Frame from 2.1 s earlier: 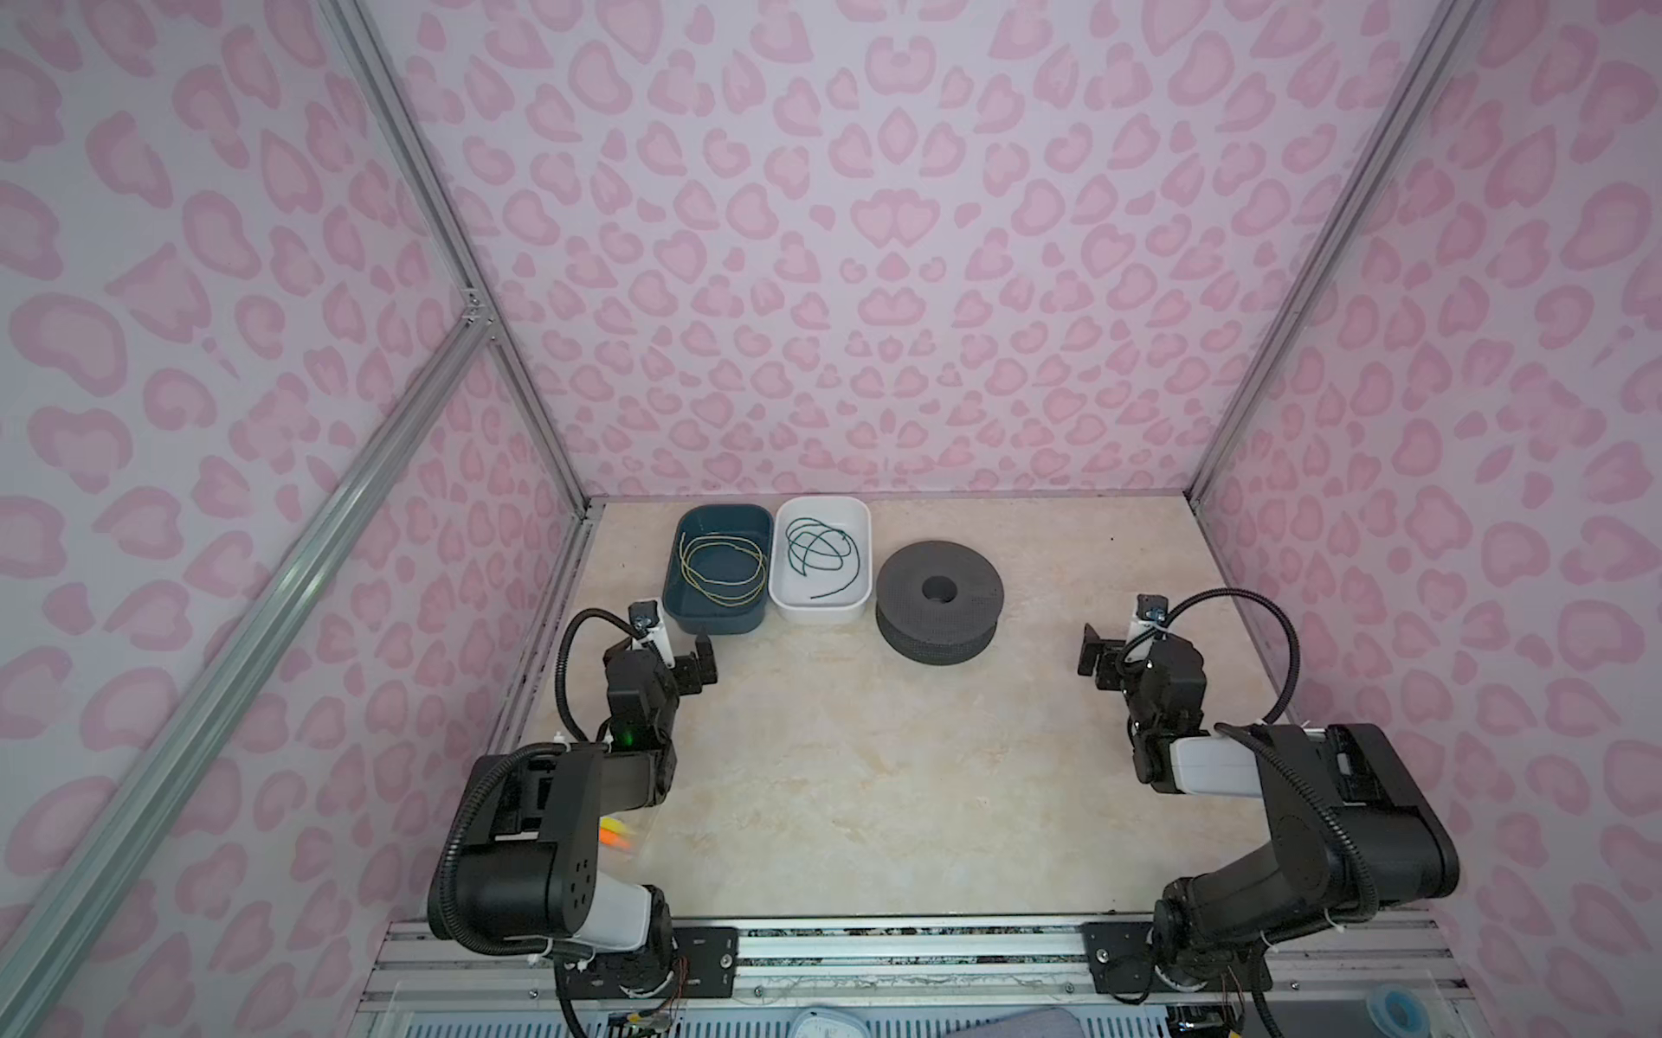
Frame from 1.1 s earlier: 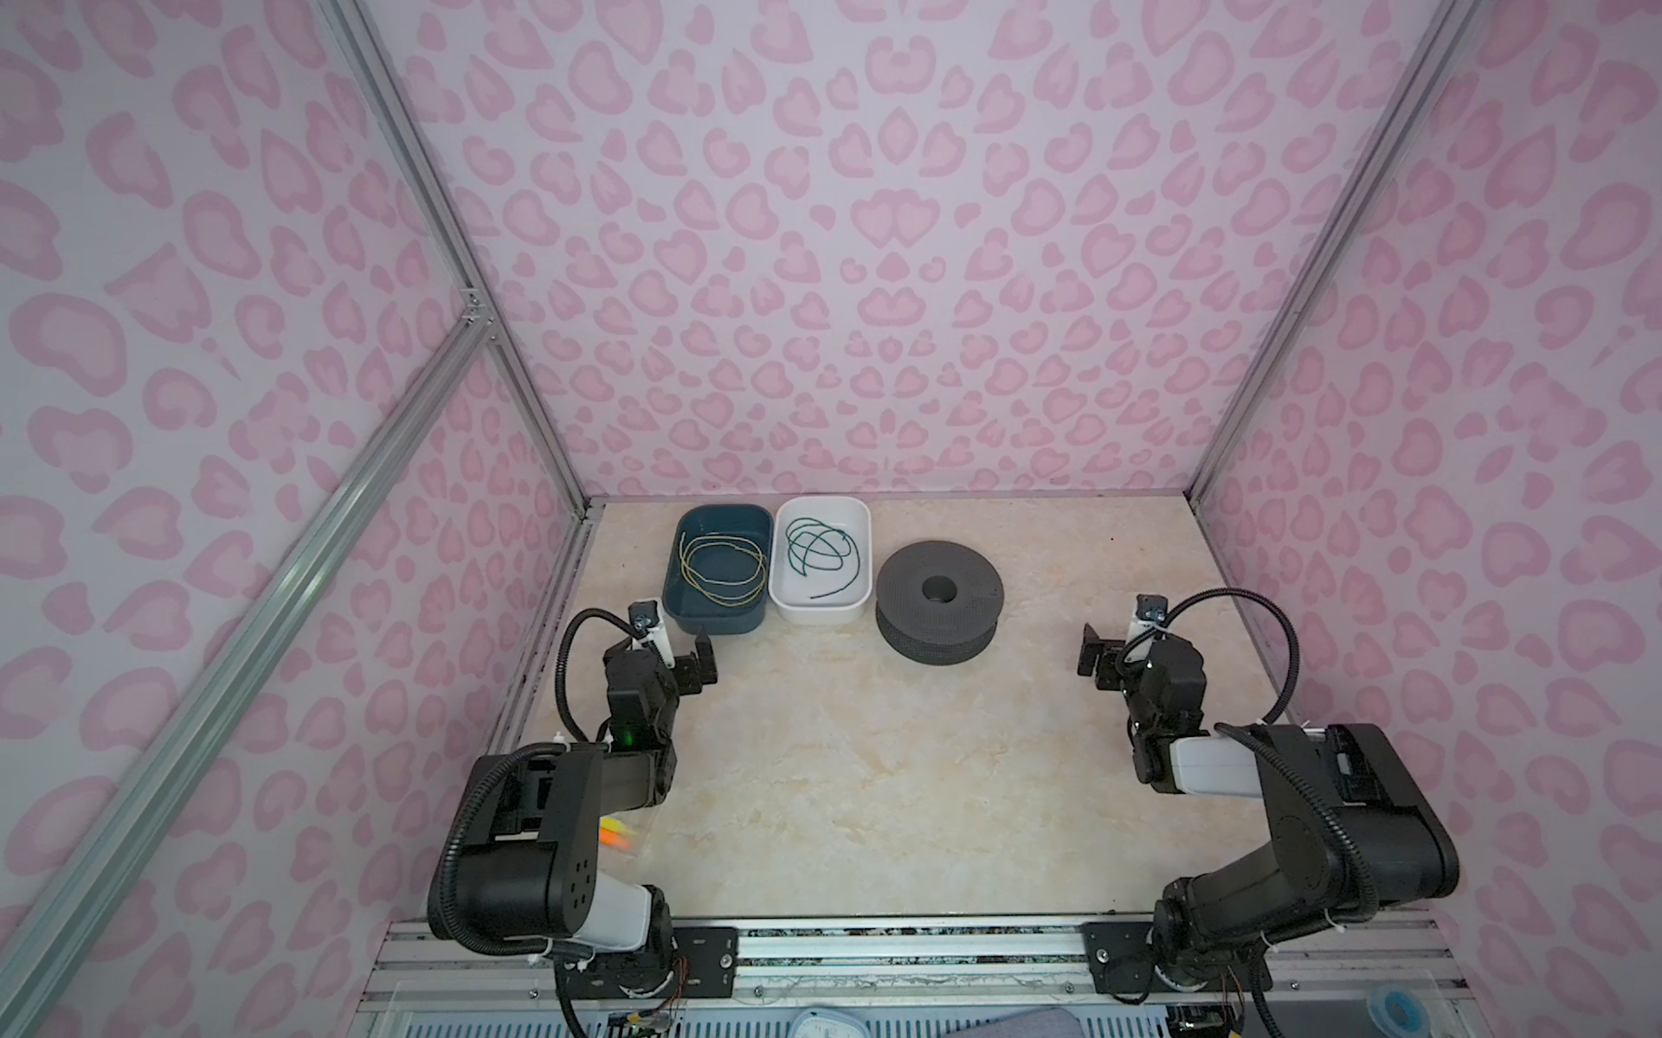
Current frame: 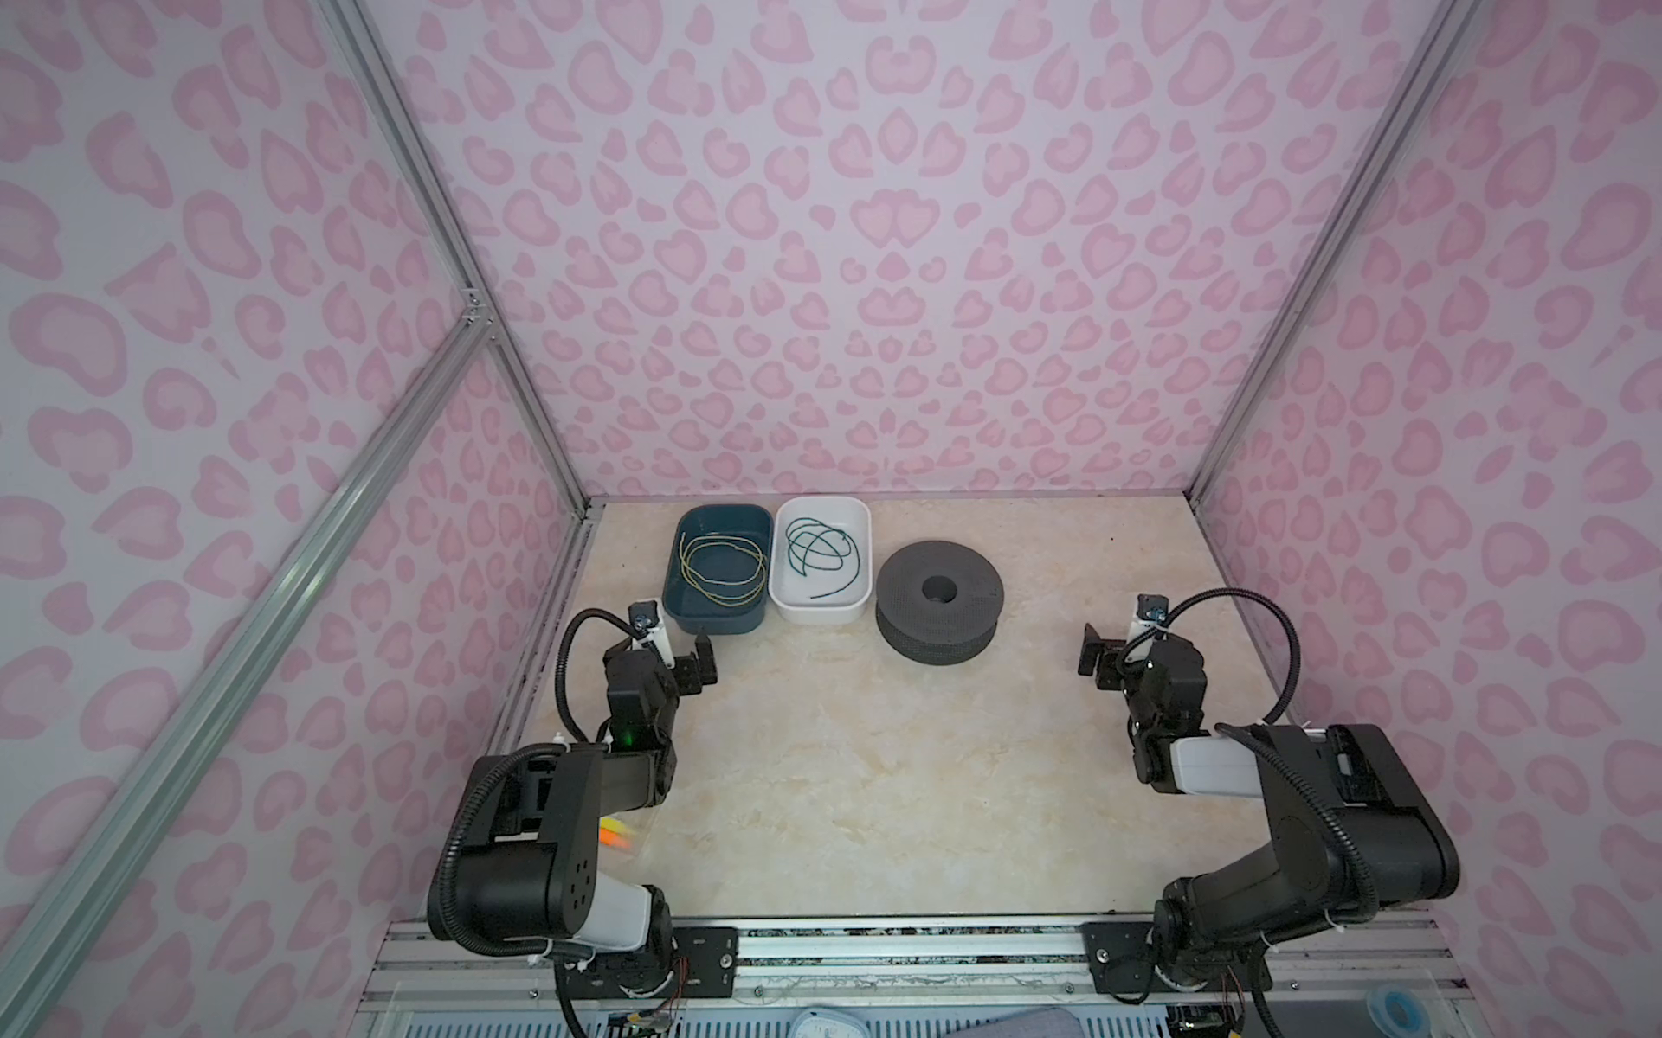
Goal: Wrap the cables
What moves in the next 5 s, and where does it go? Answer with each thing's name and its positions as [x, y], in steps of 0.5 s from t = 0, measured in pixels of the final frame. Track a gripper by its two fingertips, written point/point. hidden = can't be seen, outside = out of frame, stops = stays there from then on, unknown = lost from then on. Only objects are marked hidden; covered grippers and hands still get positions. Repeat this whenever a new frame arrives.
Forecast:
dark grey spool: [938, 599] [938, 599] [938, 599] [938, 599] [938, 599] [938, 599] [938, 599] [940, 598] [950, 596] [948, 622] [916, 682]
robot's left gripper: [639, 636]/[702, 630] [616, 576]/[685, 565] [576, 636]/[627, 592] [611, 677]/[658, 634] [702, 686]/[741, 655] [735, 669]/[756, 643] [733, 665]/[755, 637] [732, 656]/[754, 630] stops
robot's right gripper: [1088, 628]/[1154, 632] [1056, 533]/[1131, 529] [1110, 560]/[1160, 588] [1036, 603]/[1069, 614] [1003, 605]/[1025, 628] [990, 595]/[998, 619] [981, 597]/[983, 618] [977, 597]/[976, 598] [990, 592]/[990, 593] [1003, 610]/[1002, 612] [961, 684]/[961, 685]

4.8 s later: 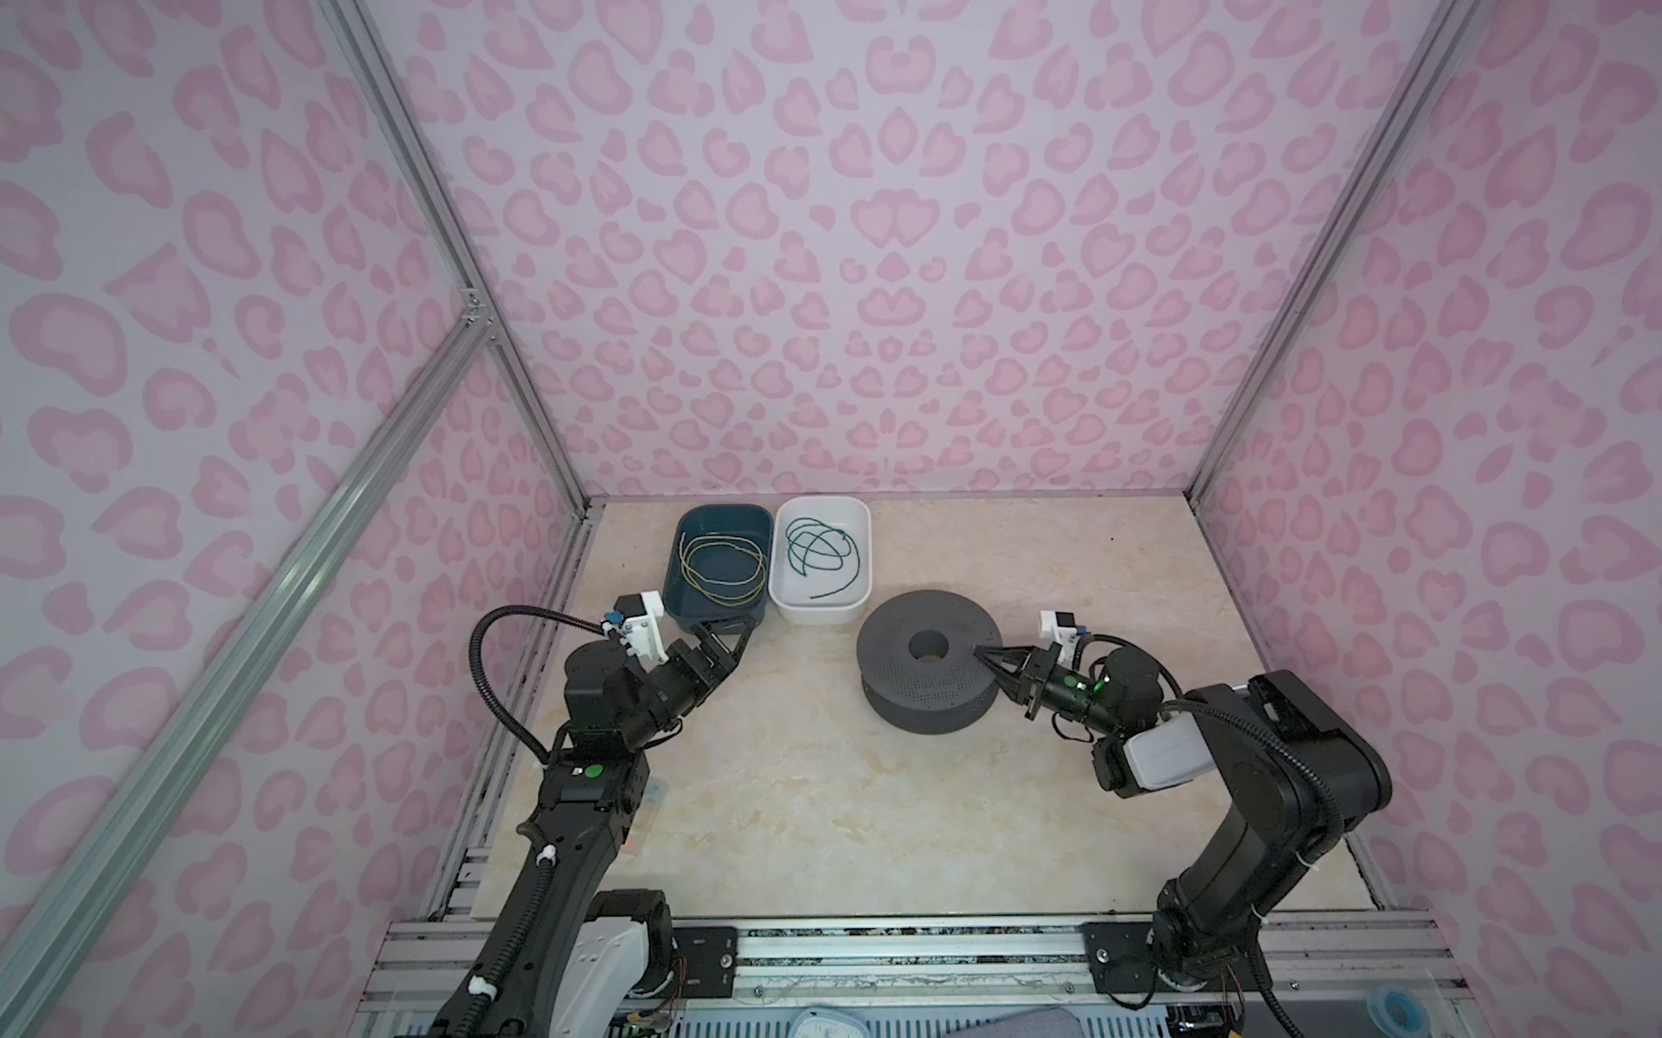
dark grey spool: [930, 659] [895, 715] stops
robot's left gripper: [726, 647]/[752, 619] [728, 646]/[754, 617] [728, 645]/[754, 618] [723, 642]/[752, 615] [686, 629]/[728, 595] [643, 633]/[687, 601] [659, 613]/[701, 575] [687, 578]/[715, 555] [704, 585]/[723, 565] [713, 575]/[716, 572] [715, 545]/[715, 544]
robot's right gripper: [976, 652]/[976, 653] [937, 714]/[938, 715] [941, 721]/[942, 735] [959, 705]/[961, 721] [984, 665]/[1002, 676] [1024, 667]/[1048, 674] stops

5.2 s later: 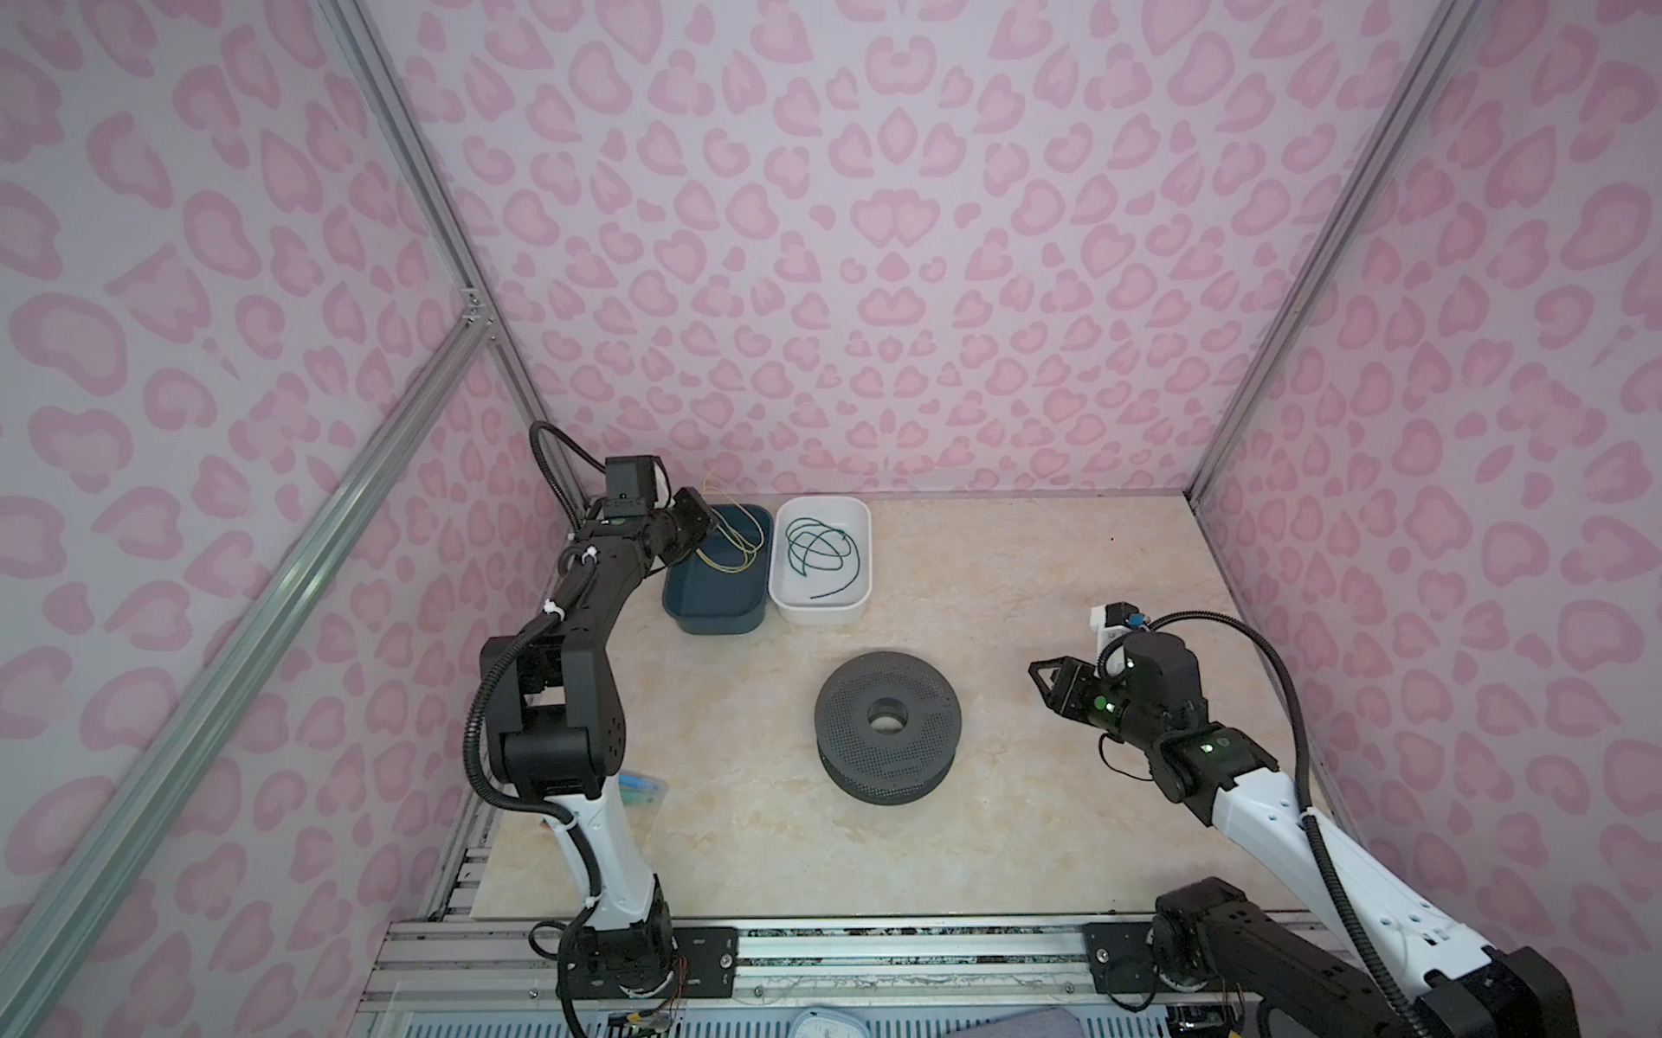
yellow cable: [730, 535] [755, 513] [780, 516] [804, 532] [825, 542] [827, 539] [832, 536] [845, 535] [875, 540] [882, 551] [883, 555]
robot's left gripper: [715, 519]/[716, 518] [722, 474]/[723, 473] [795, 556]/[796, 556] [799, 570]/[799, 570] [813, 564]/[814, 564] [816, 564]/[816, 564] [817, 565]/[818, 565] [814, 565]/[824, 566] [848, 586]/[873, 589] [801, 522]/[840, 524] [801, 525]/[833, 527]
robot's right gripper: [1030, 668]/[1050, 675] [1030, 657]/[1049, 664] [937, 624]/[958, 626] [879, 595]/[890, 602] [866, 586]/[875, 593] [860, 581]/[863, 584] [867, 575]/[867, 576] [890, 570]/[891, 570] [909, 575]/[909, 575] [919, 592]/[920, 592] [915, 593]/[916, 593]

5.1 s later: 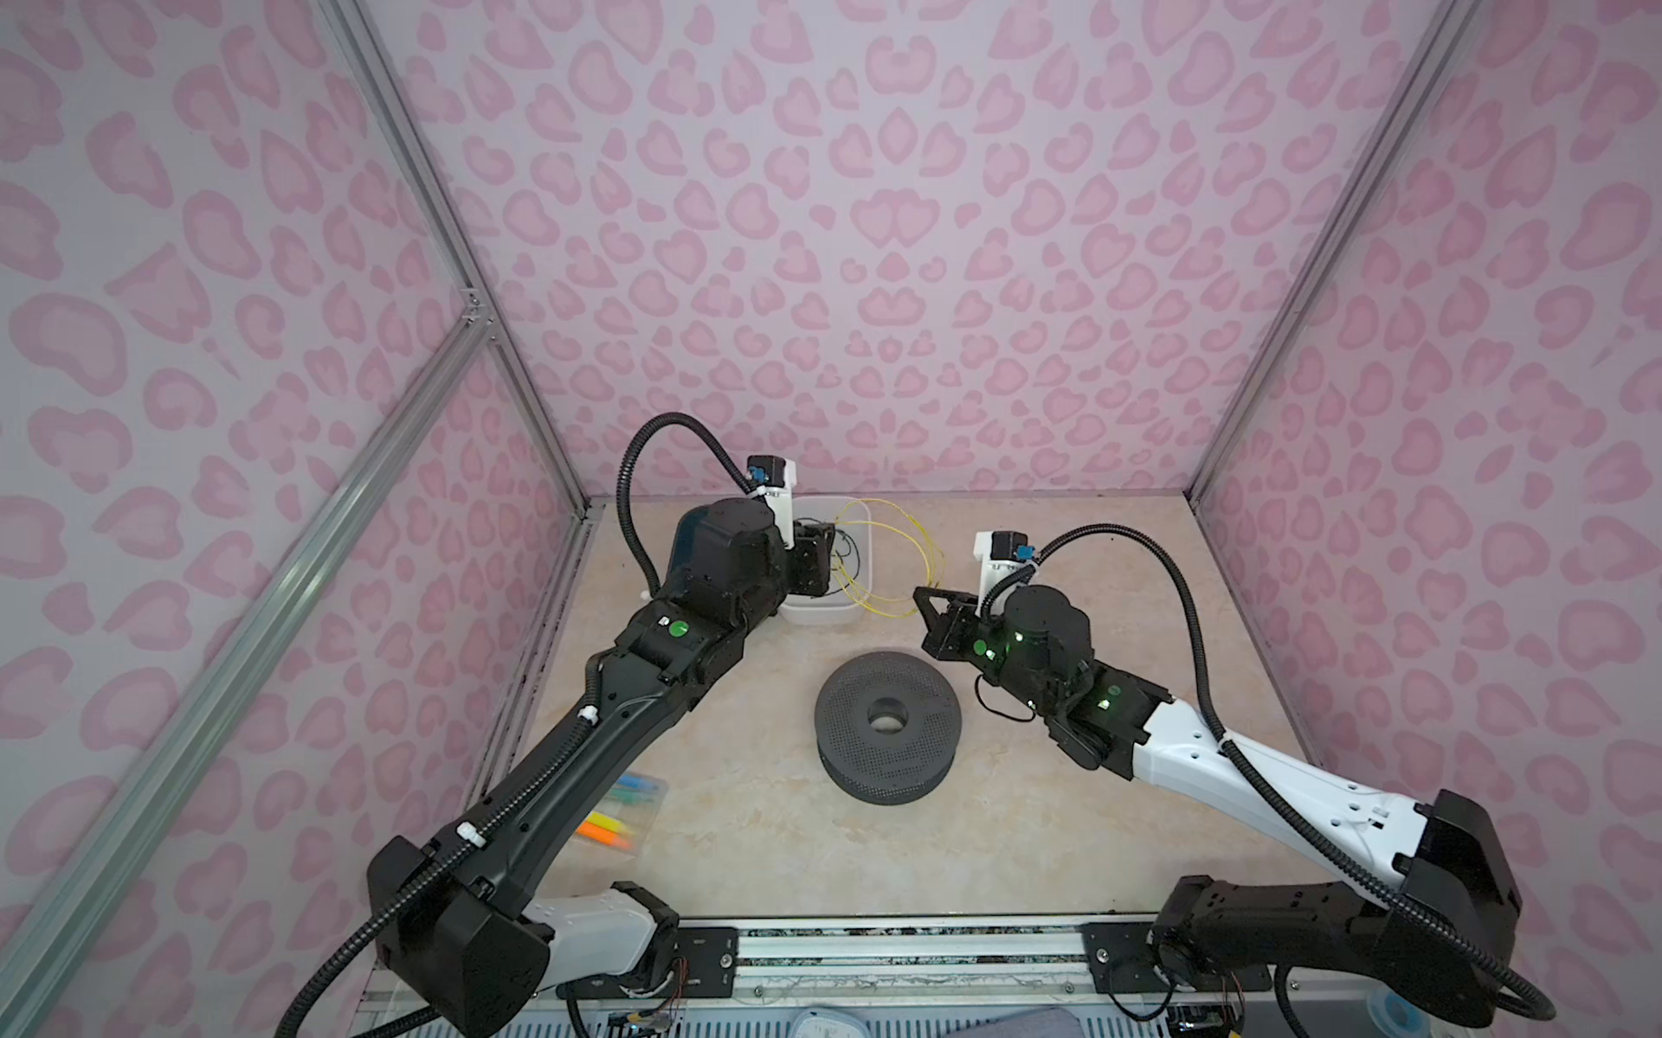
yellow cable: [883, 555] [894, 554] [914, 548] [935, 541] [967, 546] [990, 559] [971, 567] [969, 571] stops
robot's left gripper: [802, 525]/[833, 527] [817, 533]/[819, 533] [809, 563]/[811, 562] [816, 588]/[818, 587] [792, 584]/[812, 579] [868, 575]/[901, 591] [945, 611]/[969, 646] [961, 610]/[973, 630] [972, 623]/[975, 628] [970, 623]/[971, 624] [960, 605]/[961, 606]
robot's right gripper: [915, 593]/[917, 594] [921, 593]/[922, 594] [952, 575]/[954, 576] [974, 576]/[974, 577] [996, 570]/[997, 570] [1008, 583]/[1010, 584] [996, 595]/[998, 596] [996, 607]/[997, 607] [996, 611]/[997, 611] [1039, 584]/[1052, 595] [1047, 601]/[1064, 617]

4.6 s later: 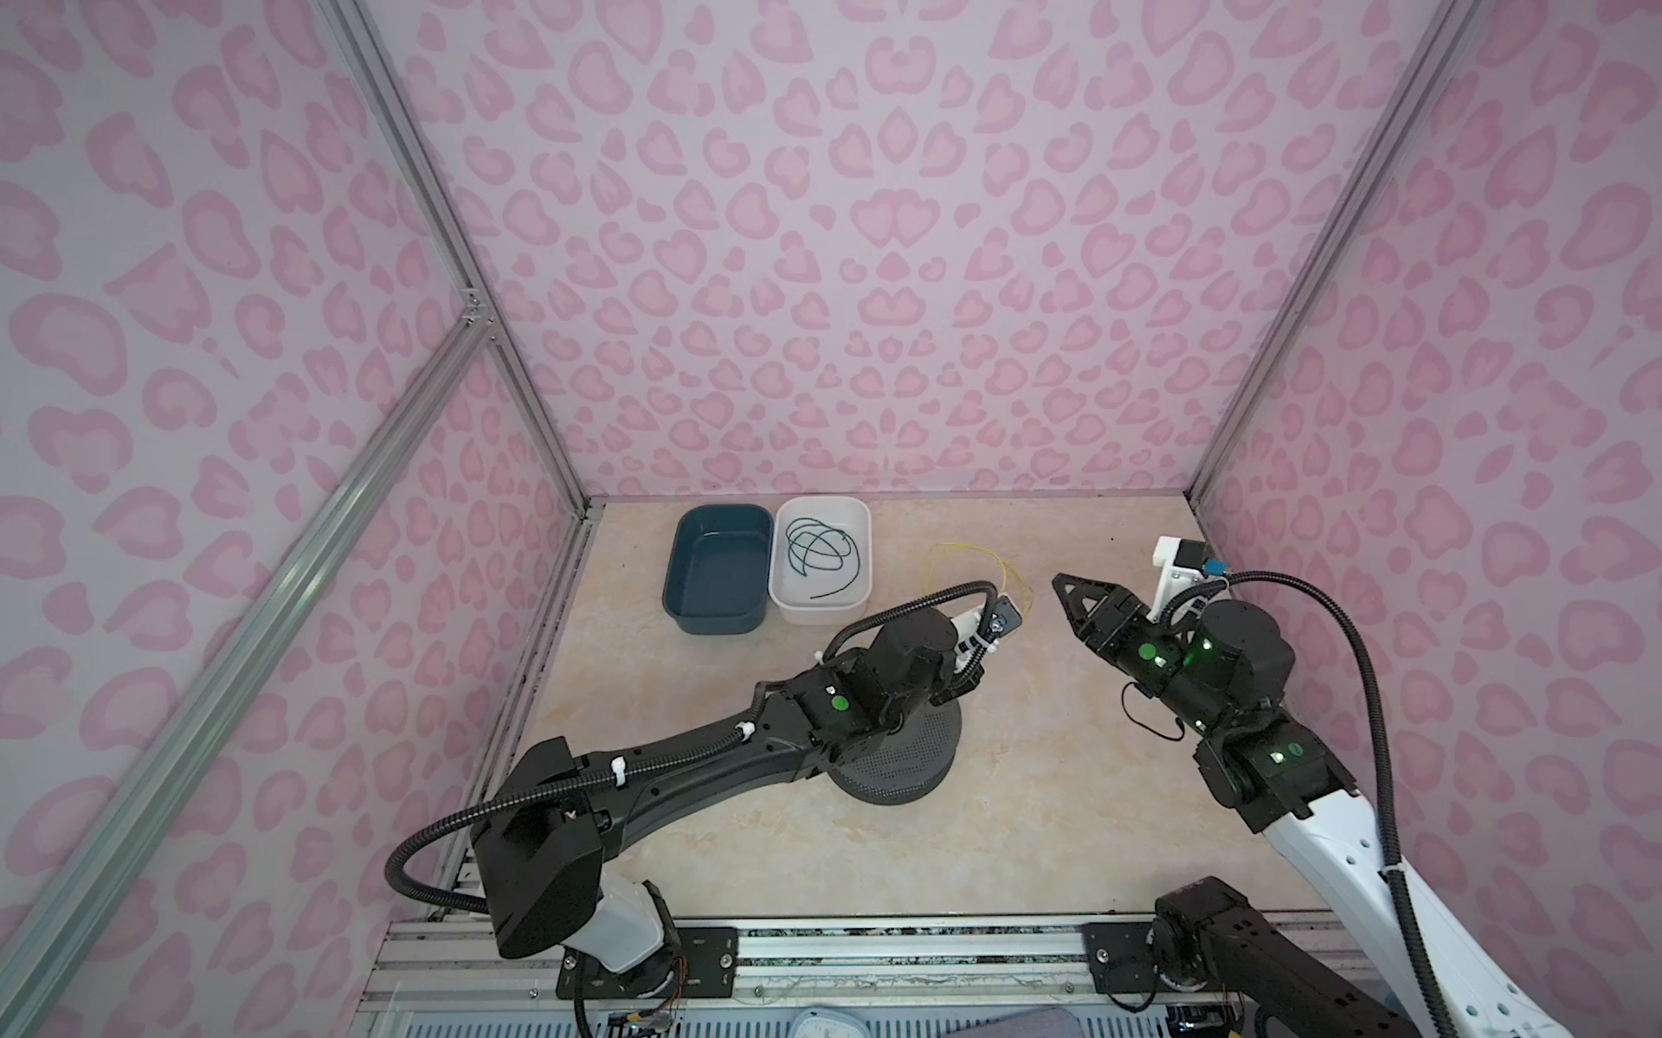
yellow cable: [974, 584] [972, 580] [976, 575] [987, 567] [1027, 539] [1067, 511] [1075, 489] [1066, 477] [992, 508] [931, 558] [890, 563]
robot's left gripper: [967, 620]/[968, 621] [960, 606]/[961, 607] [961, 603]/[963, 605] [952, 607]/[953, 609] [884, 582]/[886, 584] [831, 598]/[833, 599] [831, 614]/[833, 614] [811, 616]/[816, 618] [737, 558]/[784, 581] [879, 529]/[913, 565] [940, 574]/[960, 606]
robot's right gripper: [1055, 579]/[1070, 591] [1028, 605]/[1044, 621] [1004, 603]/[1012, 610] [1025, 586]/[1026, 587] [1094, 565]/[1095, 566] [1159, 519]/[1159, 520] [1185, 463]/[1185, 464] [1165, 457]/[1165, 458] [1091, 487]/[1091, 488] [1024, 509]/[1024, 509] [1007, 530]/[1007, 530]

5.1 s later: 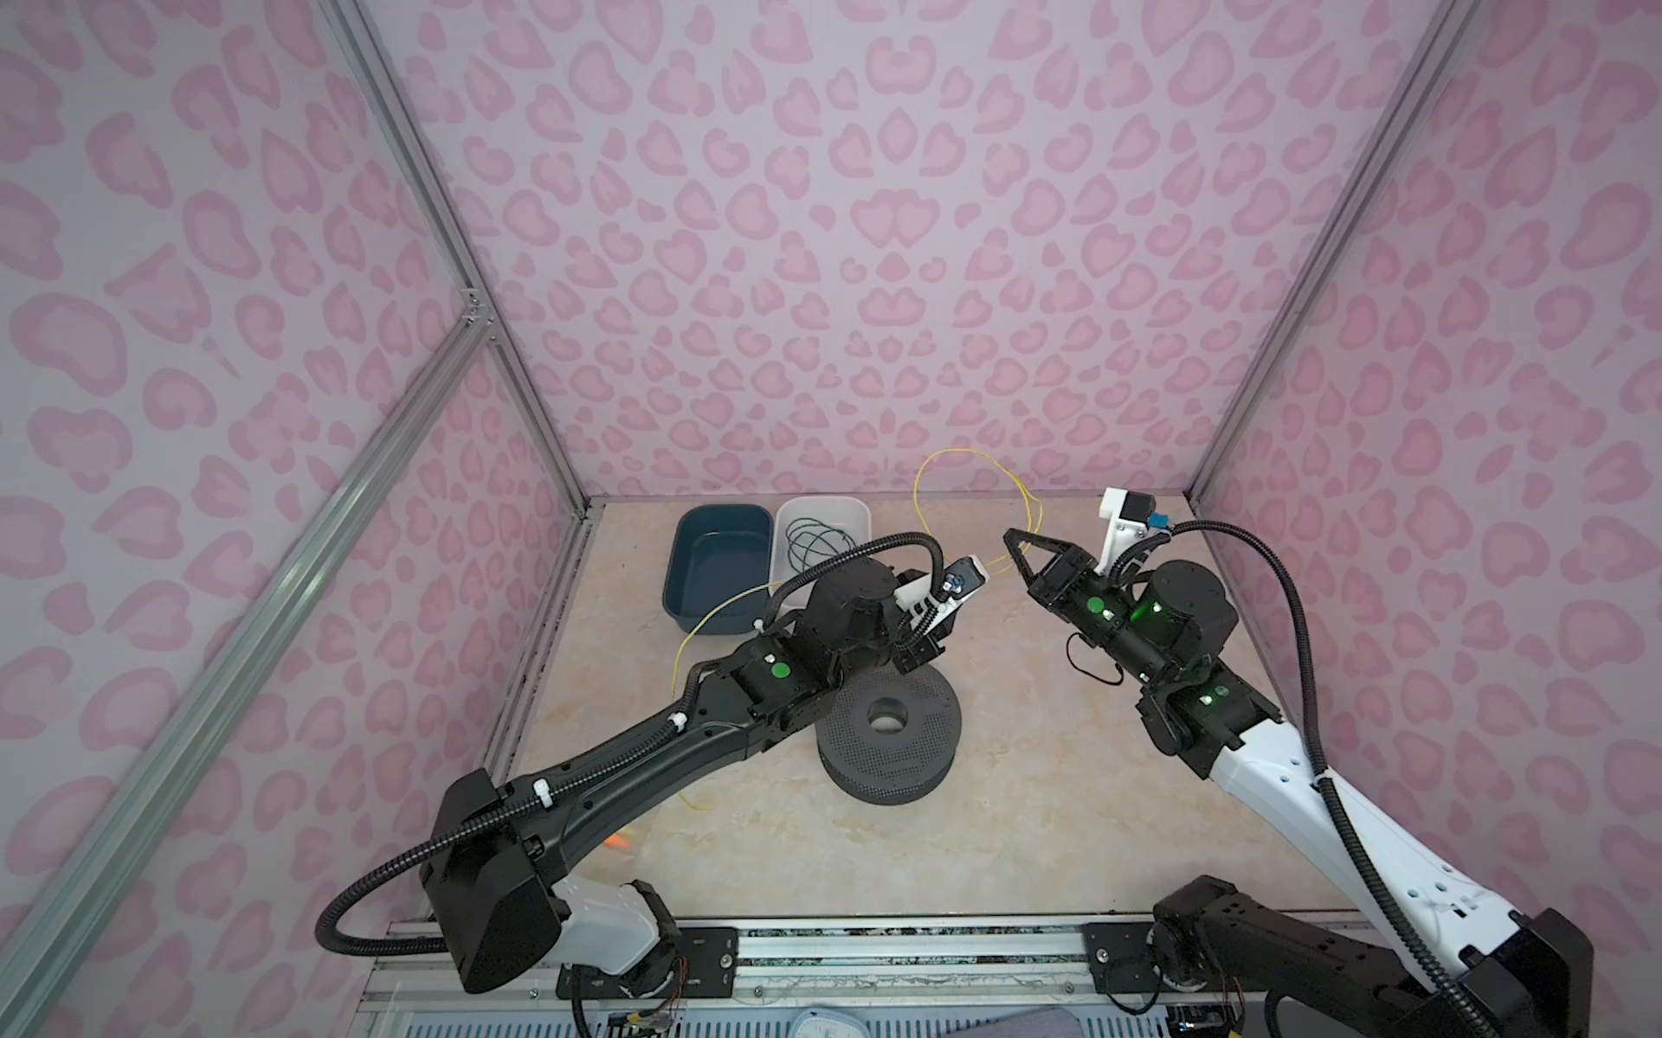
yellow cable: [883, 558] [888, 599] [890, 606] [888, 607] [888, 627] [869, 650] [866, 653] [866, 654] [871, 671] [878, 703] [844, 687]
robot's left gripper: [942, 577]/[958, 601] [920, 562]/[944, 594] [935, 579]/[954, 610] [934, 585]/[946, 603] [938, 600]/[939, 602] [937, 615]/[937, 617] [935, 617]/[937, 619] [935, 619]/[937, 620] [934, 628]/[935, 629] [941, 670]/[942, 672] [936, 656]/[937, 658]
robot's right gripper: [1006, 535]/[1006, 536] [1008, 541]/[1008, 541] [1004, 543]/[1005, 543] [1001, 544]/[1002, 544] [995, 545]/[995, 545] [1019, 529]/[1031, 538] [1010, 534]/[1020, 539] [991, 542]/[992, 543] [995, 529]/[996, 529] [1031, 440]/[1032, 441] [1036, 502]/[1053, 504]

